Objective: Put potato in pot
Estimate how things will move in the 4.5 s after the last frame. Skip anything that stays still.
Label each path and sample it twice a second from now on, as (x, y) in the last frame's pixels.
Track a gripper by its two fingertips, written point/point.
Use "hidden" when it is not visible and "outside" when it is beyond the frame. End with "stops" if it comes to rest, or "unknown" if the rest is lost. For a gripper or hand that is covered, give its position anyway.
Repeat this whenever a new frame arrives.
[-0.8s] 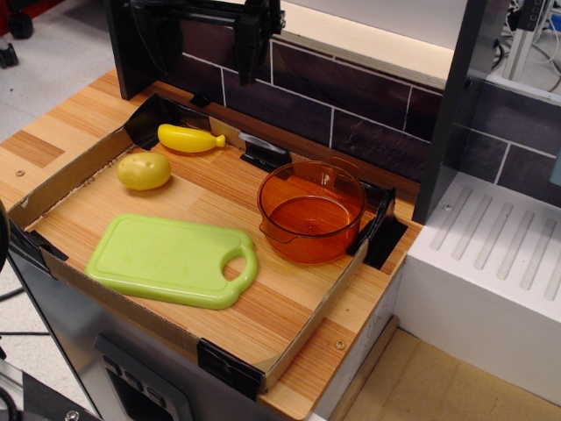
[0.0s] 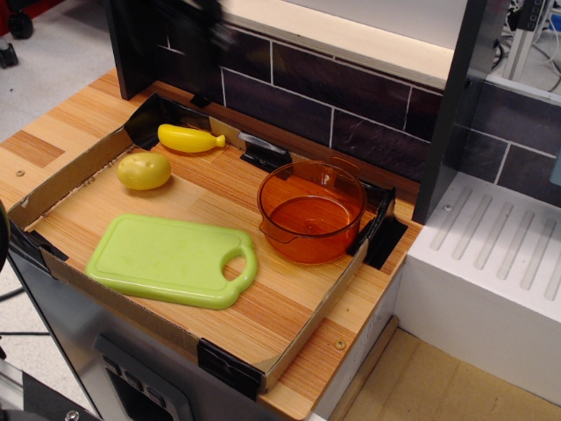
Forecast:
yellow toy potato: (144, 171) (144, 171) (144, 171) (144, 171) (144, 171) (143, 167) (167, 107) (260, 120) (313, 186) (318, 213)
black robot gripper: (155, 63)/(202, 86) (100, 73)/(127, 103) (105, 112)/(125, 145) (115, 140)/(133, 173) (135, 160)/(154, 196) (138, 159)/(154, 186) (165, 99)/(186, 123) (248, 106)/(277, 129) (272, 134)/(309, 160) (279, 130)/(318, 155)

